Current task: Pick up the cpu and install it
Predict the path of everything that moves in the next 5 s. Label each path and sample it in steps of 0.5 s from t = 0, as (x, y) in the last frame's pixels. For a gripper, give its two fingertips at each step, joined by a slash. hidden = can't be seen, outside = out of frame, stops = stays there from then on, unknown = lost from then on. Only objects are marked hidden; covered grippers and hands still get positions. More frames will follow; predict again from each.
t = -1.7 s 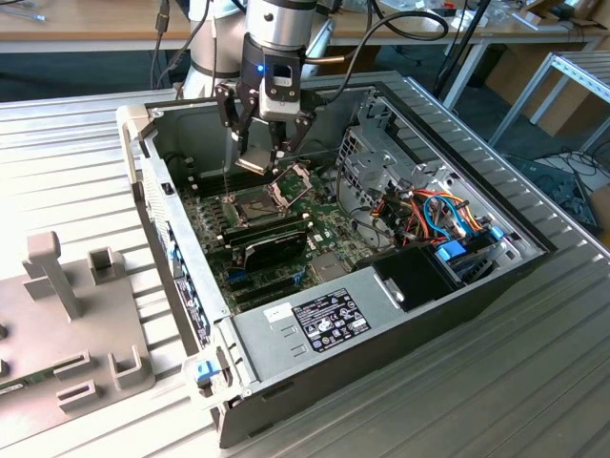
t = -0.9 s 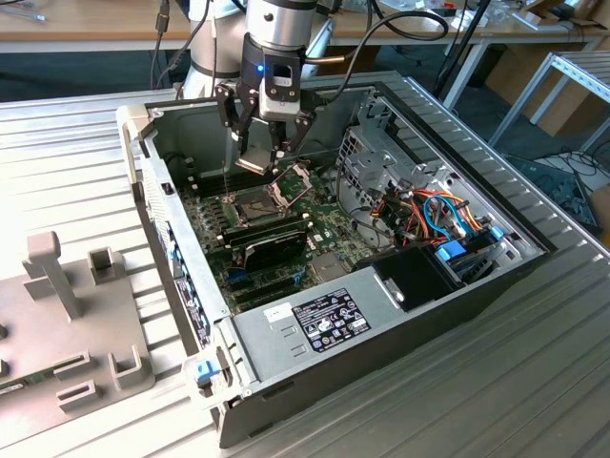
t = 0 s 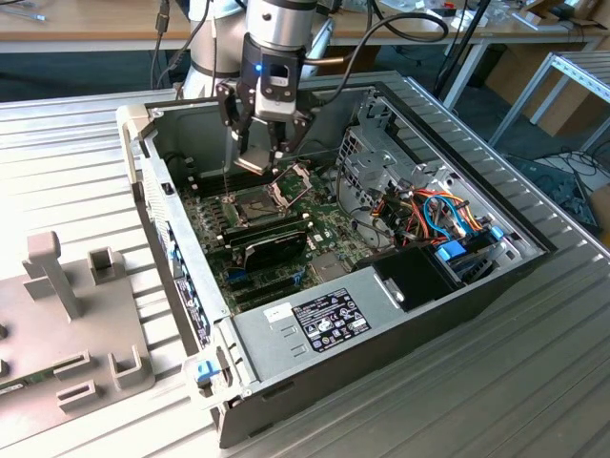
gripper: (271, 164)/(244, 153) (270, 165)/(244, 152) (268, 166)/(244, 152) (267, 166)/(245, 151) (265, 167)/(245, 150) (263, 167)/(245, 150) stops

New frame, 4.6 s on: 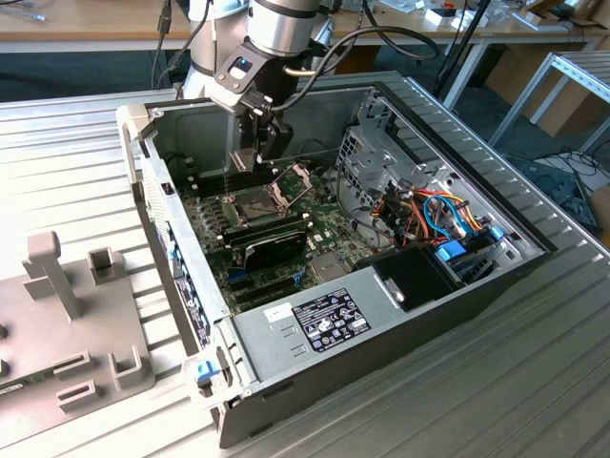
square silver CPU chip: (248, 158) (248, 158) (250, 160) (252, 163) (255, 165) (256, 168) (256, 172) (256, 177) (255, 180) stops
gripper: (259, 168)/(247, 149) (259, 168)/(247, 149) (262, 169)/(251, 150) (264, 171)/(253, 152) (267, 173)/(256, 154) (268, 175)/(256, 157) (267, 180)/(256, 161) (267, 184)/(255, 166) (266, 189)/(255, 170) stops

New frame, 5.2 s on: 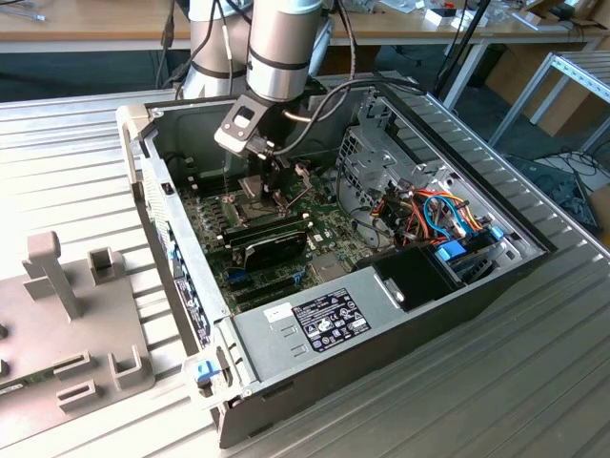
square silver CPU chip: (254, 186) (254, 189) (254, 191) (254, 191) (255, 194) (256, 196) stops
gripper: (267, 194)/(255, 175) (266, 197)/(255, 179) (266, 198)/(255, 179) (266, 198)/(255, 179) (266, 202)/(255, 184) (266, 203)/(255, 185) (268, 206)/(257, 187) stops

